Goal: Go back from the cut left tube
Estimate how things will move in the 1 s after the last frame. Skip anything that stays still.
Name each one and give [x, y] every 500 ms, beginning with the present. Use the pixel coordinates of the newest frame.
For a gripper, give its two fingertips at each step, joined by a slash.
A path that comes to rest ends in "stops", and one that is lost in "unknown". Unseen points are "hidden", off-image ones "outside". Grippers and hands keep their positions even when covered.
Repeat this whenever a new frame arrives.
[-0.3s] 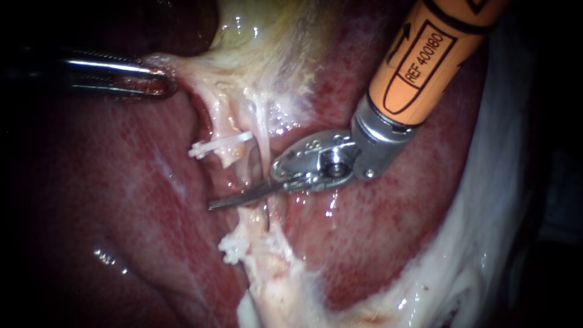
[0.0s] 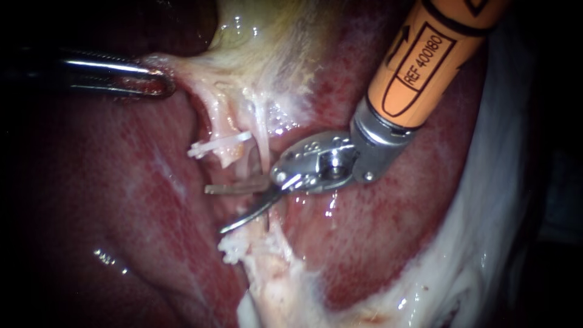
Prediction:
right gripper (surgical scissors): [205, 190]/[220, 231] [238, 200]/[253, 247] [365, 163]/[370, 219]

